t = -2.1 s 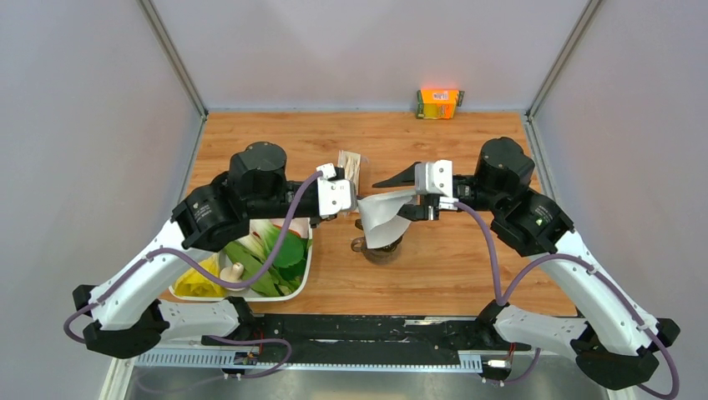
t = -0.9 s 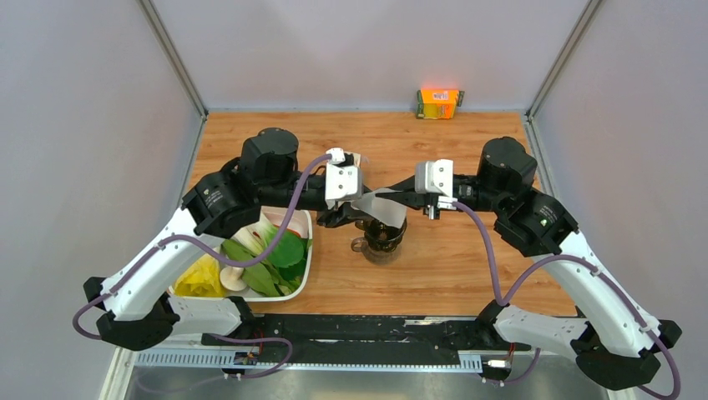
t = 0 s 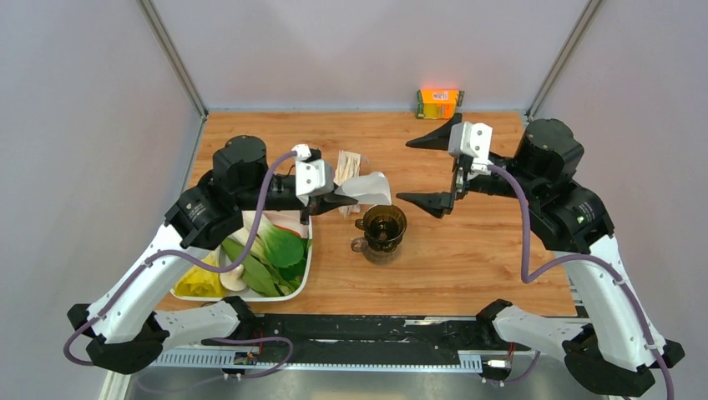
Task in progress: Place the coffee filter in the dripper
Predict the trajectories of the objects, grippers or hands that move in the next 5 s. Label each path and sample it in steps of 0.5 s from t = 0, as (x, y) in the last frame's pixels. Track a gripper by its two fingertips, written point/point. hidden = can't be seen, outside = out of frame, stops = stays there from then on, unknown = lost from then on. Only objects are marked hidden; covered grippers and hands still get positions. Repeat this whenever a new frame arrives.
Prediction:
white paper coffee filter: (367, 189) (369, 177) (369, 174) (367, 176) (365, 184) (369, 194) (376, 208) (374, 215) (367, 206) (357, 197) (354, 187)
robot's left gripper: (358, 200)/(358, 200) (365, 192)/(365, 192) (367, 189)/(367, 189) (361, 176)/(362, 189) (360, 182)/(361, 184) (355, 190)/(356, 217) (351, 208)/(351, 224) (355, 207)/(352, 231) (328, 150)/(337, 178) (351, 170)/(359, 197) (352, 175)/(357, 188)
robot's right gripper: (396, 193)/(405, 145) (380, 202)/(381, 165) (375, 186)/(374, 180) (377, 187)/(377, 187) (378, 191)/(378, 191) (381, 199)/(381, 199) (384, 203)/(384, 203) (384, 210)/(384, 210) (385, 199)/(385, 199) (380, 194)/(380, 194) (375, 192)/(375, 192)

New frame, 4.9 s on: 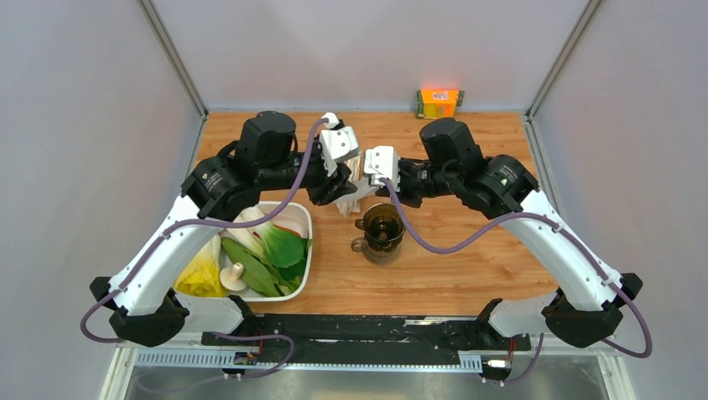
white paper coffee filter: (356, 191) (336, 163) (341, 143) (341, 142) (339, 145) (337, 159) (335, 167) (335, 184) (337, 193) (342, 194) (336, 190)
robot's left gripper: (351, 173)/(357, 189) (336, 159)/(336, 159) (341, 138)/(341, 138) (342, 138)/(342, 138) (341, 142)/(341, 143) (339, 150)/(344, 156) (322, 137)/(330, 161) (330, 160)/(331, 199) (350, 170)/(350, 208) (335, 158)/(339, 196) (323, 159)/(327, 199)
robot's right gripper: (376, 193)/(376, 193) (378, 192)/(388, 151) (362, 180)/(378, 135) (345, 167)/(359, 133) (350, 160)/(358, 139) (351, 170)/(355, 156) (355, 171)/(355, 171) (355, 188)/(355, 188) (354, 194)/(354, 194) (356, 196)/(356, 196) (352, 191)/(352, 191)

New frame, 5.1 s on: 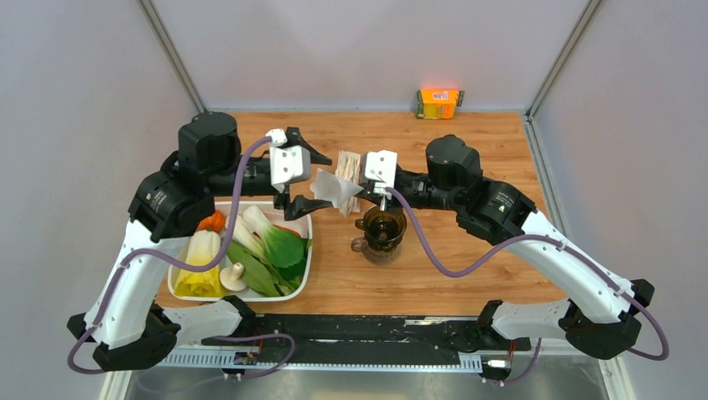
white paper coffee filter: (333, 189) (336, 188) (336, 186) (336, 189) (339, 198) (346, 184) (358, 156) (355, 142) stops
robot's left gripper: (332, 163)/(335, 202) (340, 174)/(341, 212) (339, 169)/(344, 206) (351, 179)/(352, 192) (354, 190)/(354, 190) (342, 156)/(346, 178) (307, 161)/(315, 181) (334, 169)/(336, 186) (341, 147)/(344, 160) (340, 150)/(340, 150) (338, 150)/(338, 150)
robot's right gripper: (350, 192)/(350, 192) (353, 192)/(353, 192) (350, 197)/(350, 197) (349, 199)/(349, 199) (353, 209)/(354, 190) (352, 200)/(352, 200) (371, 160)/(371, 160) (362, 155)/(362, 155) (358, 154)/(358, 154) (357, 154)/(357, 154) (359, 173)/(359, 158)

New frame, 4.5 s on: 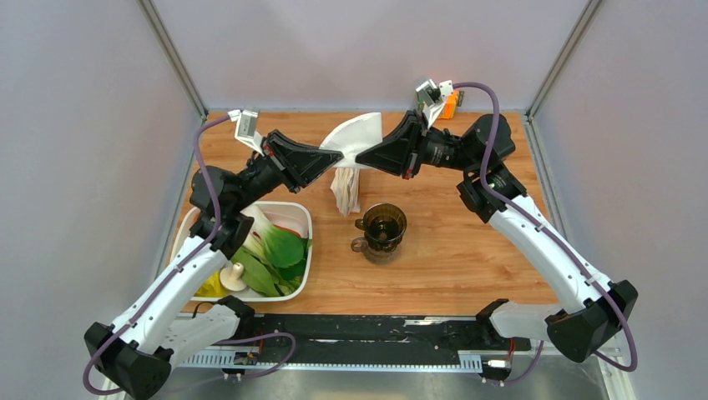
white paper coffee filter: (355, 141) (353, 141) (353, 144) (355, 154) (352, 191) (348, 213) (346, 215) (346, 207) (350, 190) (348, 180) (348, 182)
robot's left gripper: (340, 150)/(340, 150) (338, 150)/(338, 150) (342, 153)/(345, 162) (334, 160)/(337, 172) (306, 166)/(311, 189) (331, 175)/(334, 201) (330, 182)/(331, 211) (344, 205)/(344, 205) (349, 187)/(349, 187) stops
robot's right gripper: (357, 155)/(357, 155) (359, 172)/(359, 160) (359, 168)/(359, 168) (361, 174)/(361, 174) (372, 206)/(372, 206) (365, 222)/(365, 222) (365, 227)/(365, 227) (361, 230)/(357, 210) (359, 211)/(364, 166) (361, 211)/(365, 166) (359, 203)/(362, 169)

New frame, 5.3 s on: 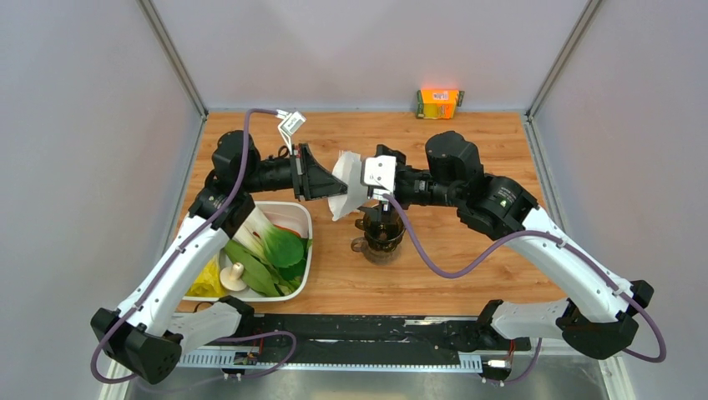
white paper coffee filter: (348, 186) (350, 188) (352, 190) (355, 192) (355, 194) (353, 197) (351, 198) (351, 203) (351, 209) (348, 211) (349, 205)
robot's left gripper: (350, 188)/(350, 188) (351, 187)/(351, 187) (317, 156)/(320, 170) (321, 183)/(324, 214) (328, 177)/(330, 201) (346, 167)/(348, 200) (361, 181)/(363, 197) (353, 185)/(353, 185) (355, 194)/(355, 194) (352, 199)/(352, 199) (353, 178)/(354, 208)
robot's right gripper: (358, 206)/(361, 168) (358, 198)/(359, 179) (363, 193)/(364, 187) (360, 200)/(360, 195) (361, 204)/(361, 198) (356, 205)/(356, 200) (356, 206)/(356, 200) (369, 203)/(370, 188) (362, 206)/(362, 189) (361, 215)/(360, 204) (360, 209)/(360, 209)

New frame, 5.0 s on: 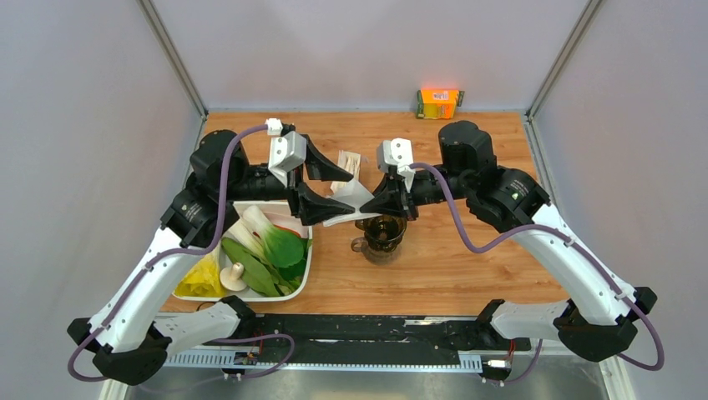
robot's left gripper: (353, 178)/(355, 207) (370, 187)/(370, 187) (367, 181)/(366, 204) (317, 173)/(320, 194) (331, 175)/(331, 195) (351, 178)/(351, 198) (357, 184)/(358, 202) (355, 176)/(356, 203) (360, 178)/(361, 202) (350, 192)/(352, 213) (351, 206)/(351, 206)
robot's right gripper: (360, 208)/(360, 208) (361, 203)/(361, 203) (363, 207)/(363, 207) (369, 202)/(369, 202) (367, 206)/(367, 206) (364, 213)/(364, 213) (364, 211)/(364, 211) (366, 215)/(366, 215) (366, 216)/(366, 216) (366, 215)/(366, 215) (367, 223)/(366, 208)

